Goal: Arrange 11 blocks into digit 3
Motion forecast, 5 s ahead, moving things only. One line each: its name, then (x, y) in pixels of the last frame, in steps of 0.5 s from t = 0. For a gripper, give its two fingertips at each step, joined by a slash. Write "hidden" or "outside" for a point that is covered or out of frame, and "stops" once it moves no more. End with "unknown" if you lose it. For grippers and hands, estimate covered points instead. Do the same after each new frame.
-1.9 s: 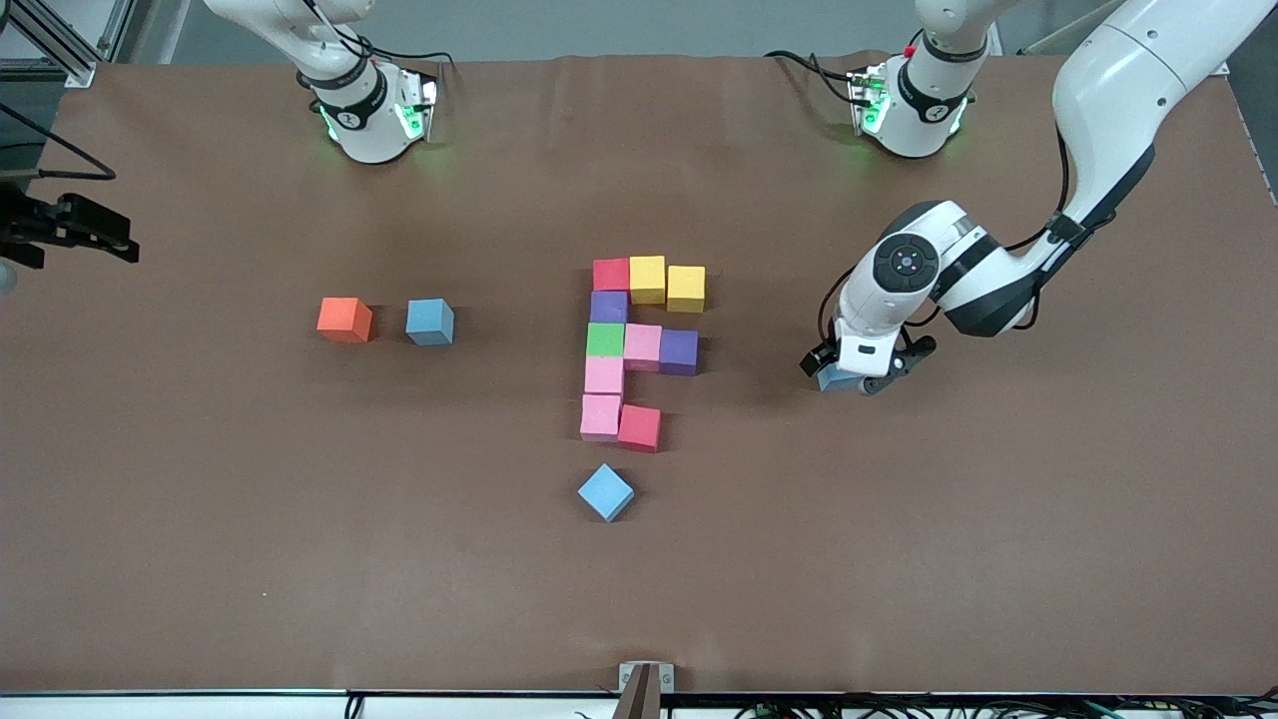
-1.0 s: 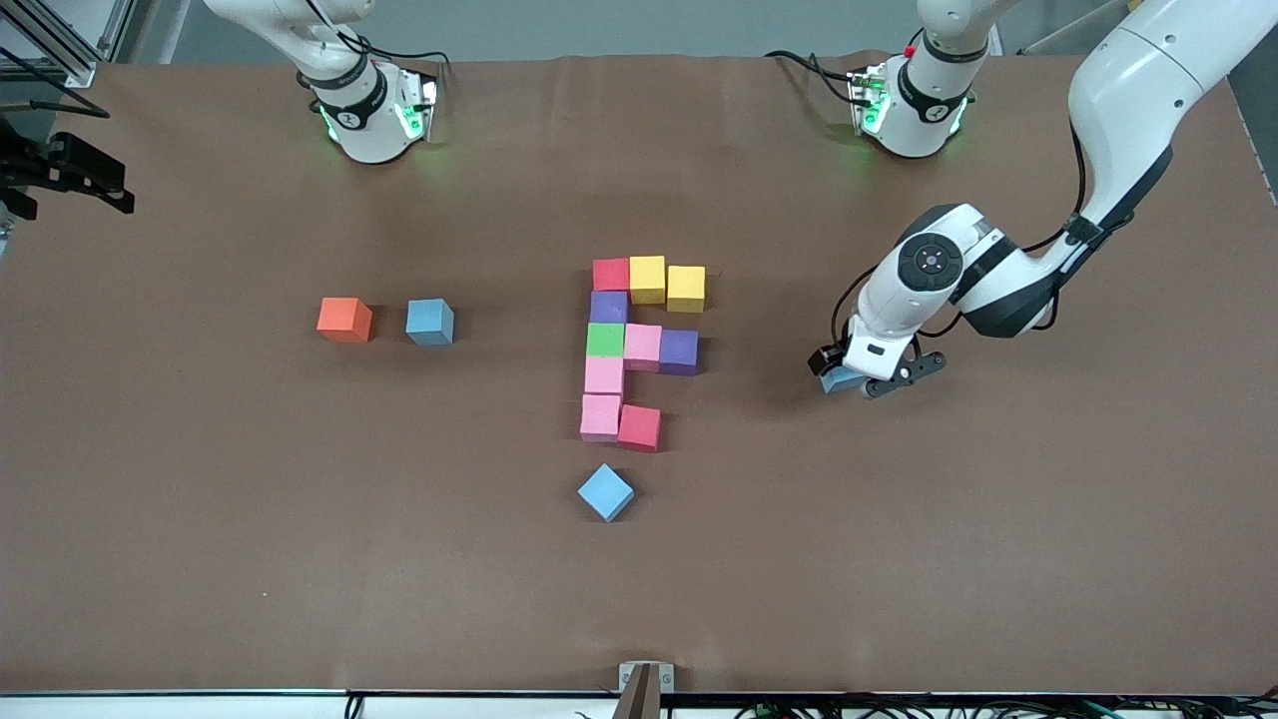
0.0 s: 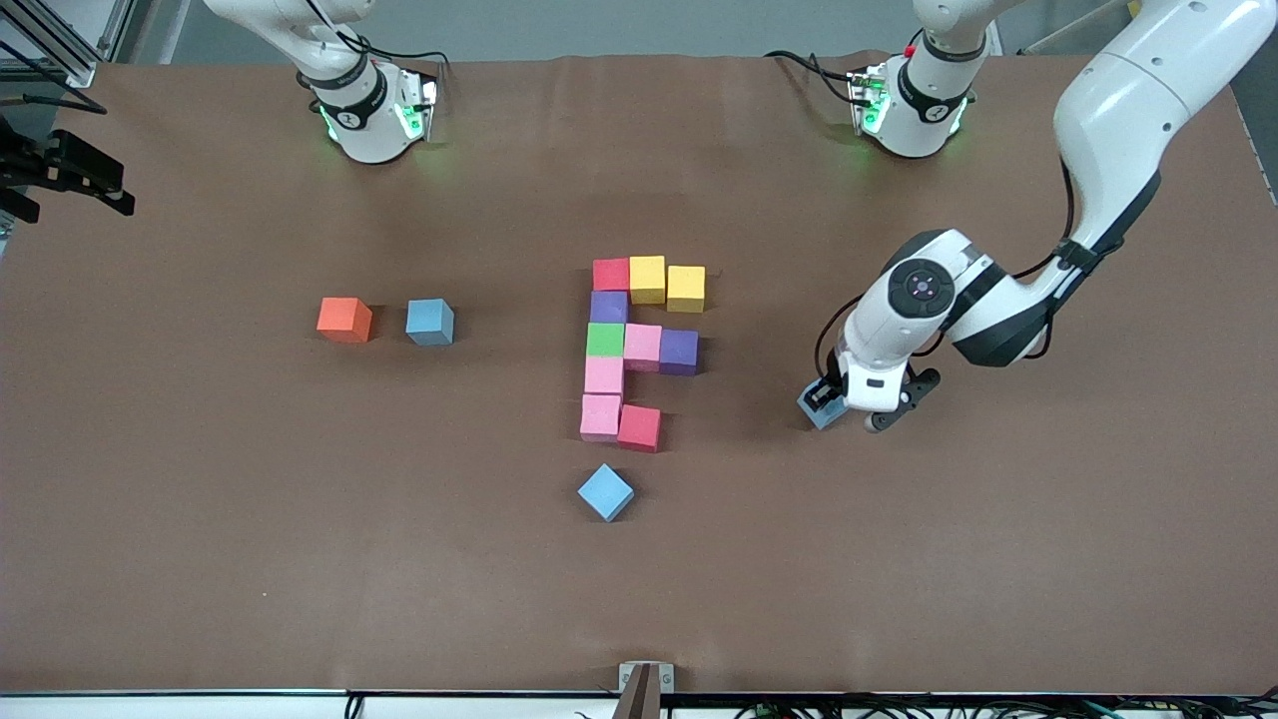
light blue cube: (823, 403) (776, 436) (738, 457) (704, 461) (683, 452) (677, 448) (676, 446) (673, 443) (673, 441) (679, 432) (677, 427)
robot's left gripper: (818, 403)/(839, 385) (771, 441)/(784, 415) (731, 472)/(735, 443) (701, 473)/(700, 444) (677, 460)/(676, 432) (673, 458)/(672, 429) (673, 458)/(672, 429) (671, 453)/(669, 424) (672, 452)/(670, 423) (678, 444)/(675, 415) (676, 440)/(673, 411)
robot's right gripper: (41, 215)/(130, 208) (36, 210)/(126, 203) (34, 204)/(124, 196) (41, 200)/(129, 191) (33, 188)/(122, 179) (24, 182)/(114, 174) (16, 190)/(108, 182) (4, 194)/(98, 187) outside/(94, 191) outside/(93, 194) (16, 205)/(106, 196)

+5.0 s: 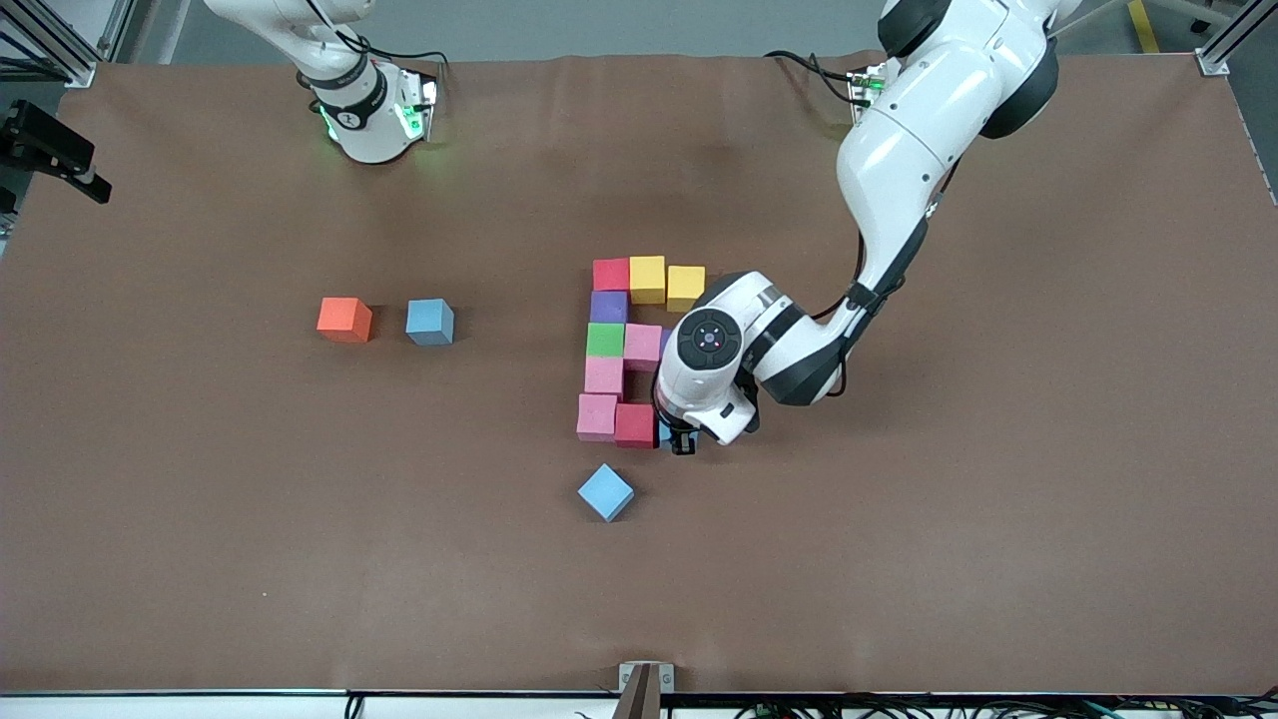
robot's left gripper: (676, 440)/(673, 411) (675, 439)/(673, 411) (674, 440)/(672, 411) (671, 441)/(669, 412) (675, 453)/(670, 400) (680, 452)/(675, 397) (731, 468)/(745, 412) (814, 449)/(855, 408) (920, 403)/(986, 388) (1033, 360)/(1107, 348) (1150, 297)/(1233, 290)

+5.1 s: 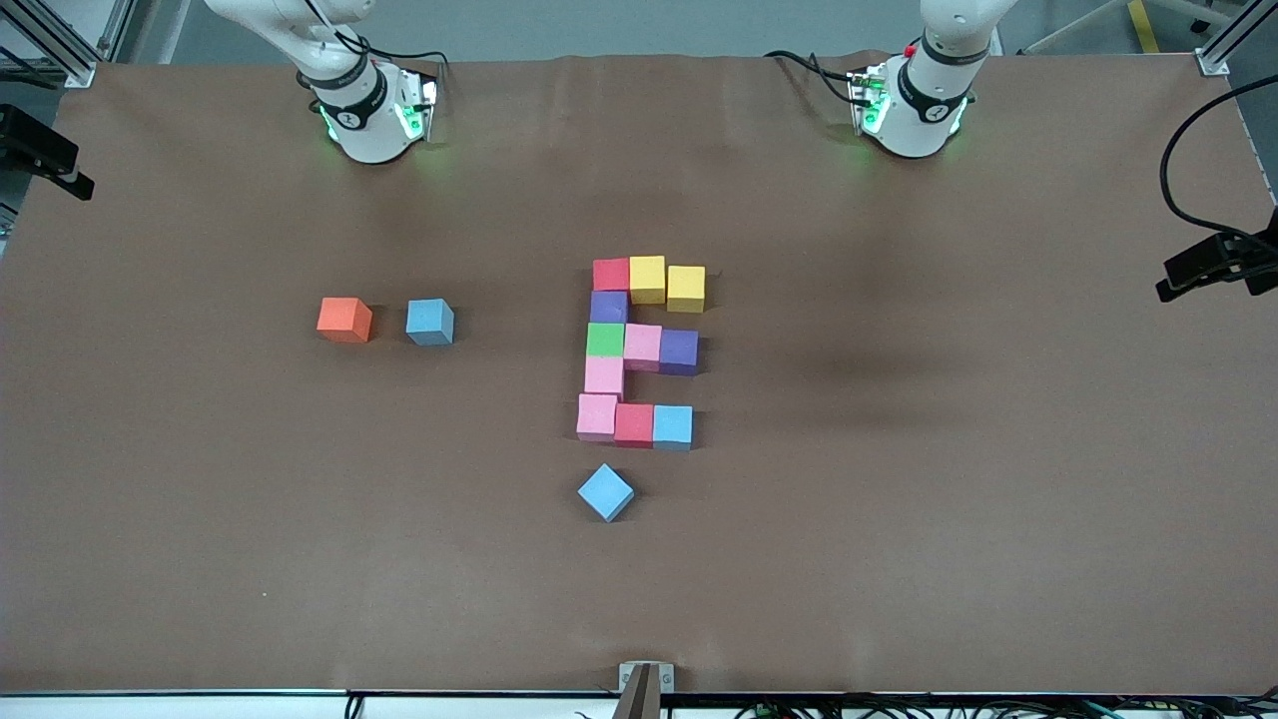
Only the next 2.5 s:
robot's left gripper: (1160, 296)/(1243, 289) (1184, 291)/(1272, 286) (1184, 282)/(1275, 276) (1185, 279)/(1276, 274) (1172, 274)/(1265, 271) (1163, 274)/(1256, 271)

